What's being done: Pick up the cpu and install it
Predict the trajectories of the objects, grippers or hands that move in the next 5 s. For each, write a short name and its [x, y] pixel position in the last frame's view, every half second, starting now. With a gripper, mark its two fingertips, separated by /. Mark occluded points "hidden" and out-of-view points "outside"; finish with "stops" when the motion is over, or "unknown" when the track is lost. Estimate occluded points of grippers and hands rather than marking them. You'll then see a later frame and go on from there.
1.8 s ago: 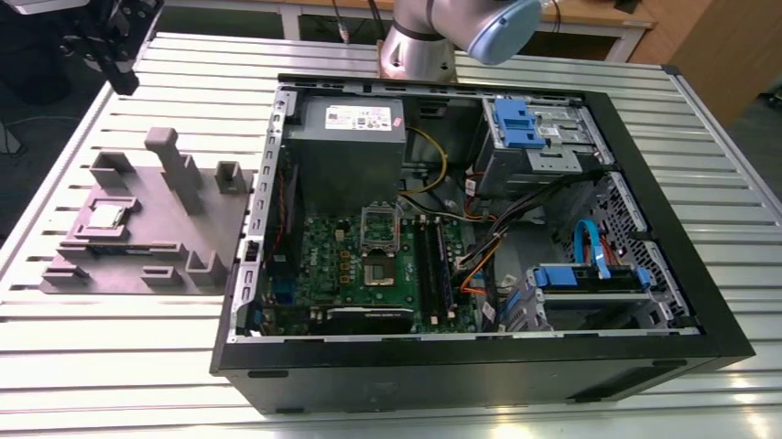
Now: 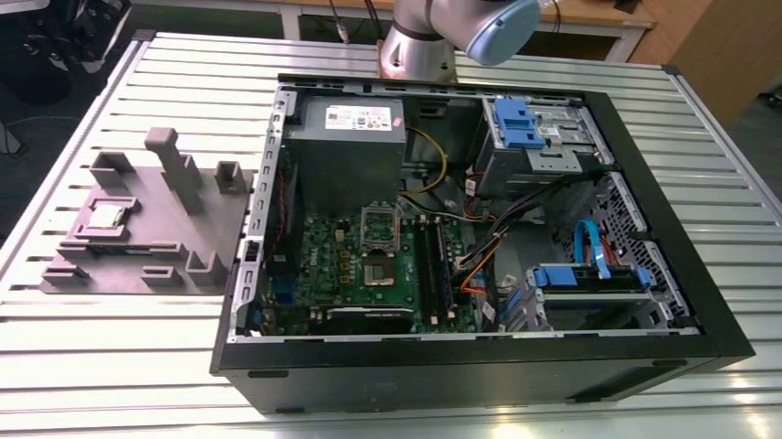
gripper: [99, 99]/[99, 99] [89, 99]/[89, 99] [78, 99]/[78, 99] [62, 100]/[62, 100] [58, 103]/[57, 103] [47, 103]/[47, 103] [29, 103]/[29, 103] [14, 104]/[14, 104] [10, 103]/[9, 103] stops

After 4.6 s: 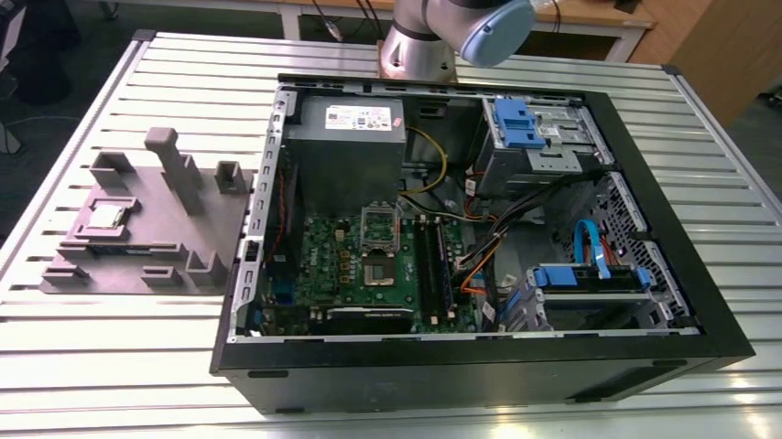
gripper: [8, 103]/[8, 103] [7, 103]/[6, 103] [5, 103]/[5, 103] [4, 103]/[4, 103] [3, 103]/[3, 103] [1, 103]/[1, 103] [0, 103]/[0, 103] [10, 104]/outside [18, 103]/outside [24, 102]/outside [25, 101]/outside

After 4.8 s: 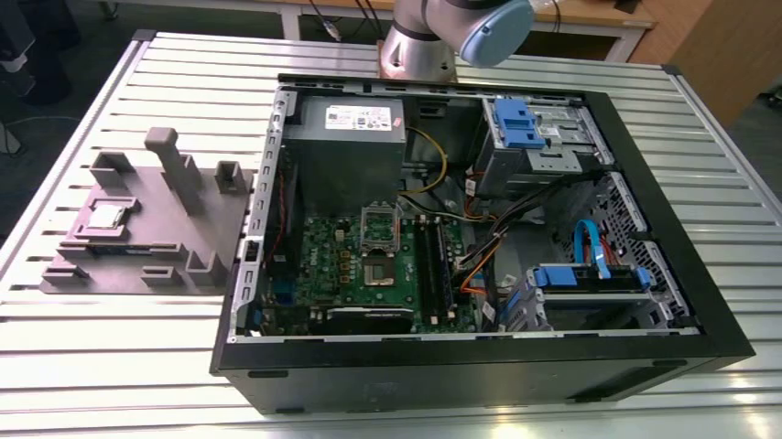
gripper: [26, 101]/outside [25, 101]/outside [31, 104]/outside [38, 110]/outside [42, 116]/outside [45, 120]/outside [46, 121]/outside [47, 122]/outside [48, 123]/outside [51, 126]/outside [53, 127]/outside

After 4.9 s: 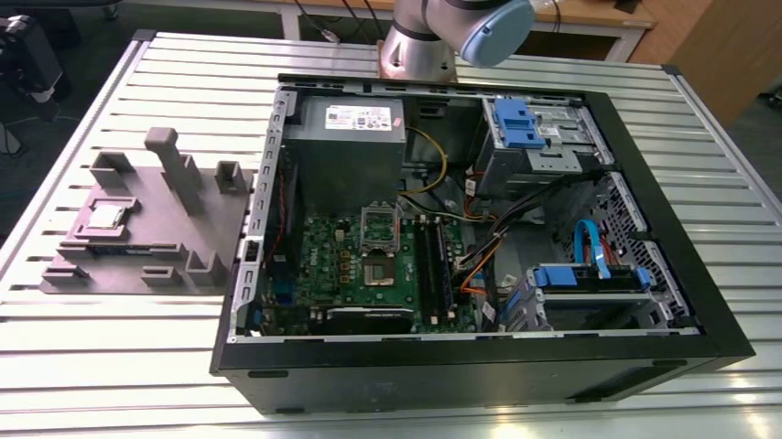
gripper: [52, 127]/outside [54, 129]/outside [55, 131]/outside [57, 136]/outside [63, 140]/outside [71, 146]/[9, 144] [72, 147]/[11, 145] [73, 149]/[13, 147] [74, 150]/[14, 148] stops

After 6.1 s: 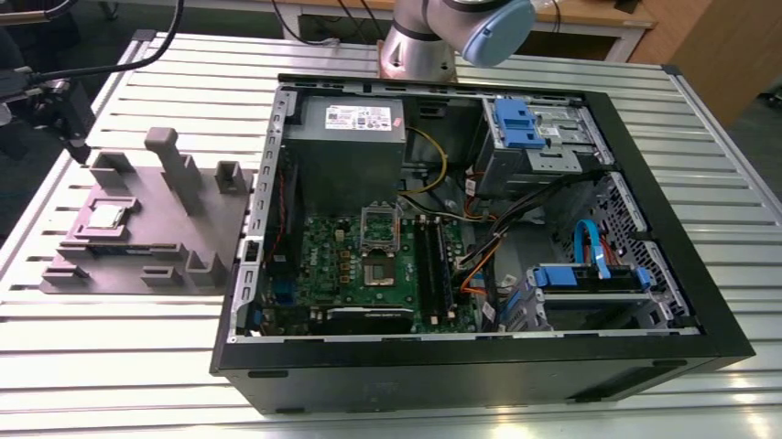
gripper: [86, 167]/[28, 166] [87, 168]/[29, 168] [89, 171]/[31, 170] [89, 171]/[32, 170] [91, 174]/[34, 173] [95, 178]/[39, 177] [100, 184]/[45, 183] [102, 188]/[47, 187] [109, 192]/[56, 191] [116, 197]/[63, 195] [119, 202]/[67, 200]

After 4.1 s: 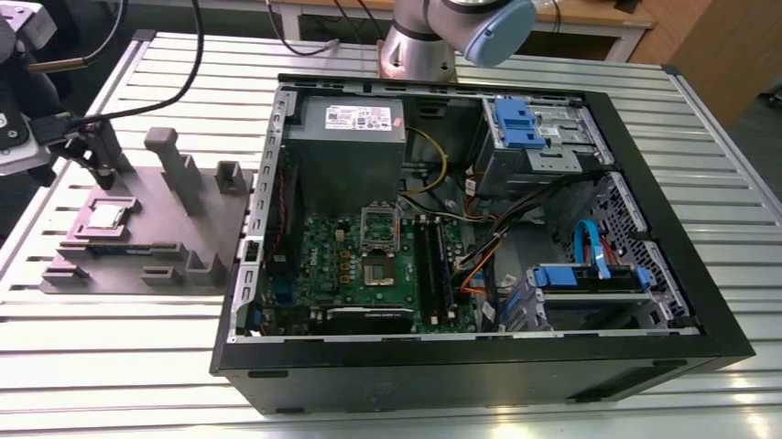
gripper: [111, 193]/[58, 191] [117, 198]/[64, 196] [119, 202]/[67, 201] [122, 207]/[70, 206] [125, 212]/[74, 211] [128, 216]/[78, 215] [130, 219]/[81, 218] [131, 219]/[81, 218] [132, 221]/[83, 219] [135, 223]/[87, 222] [137, 225]/[90, 223]

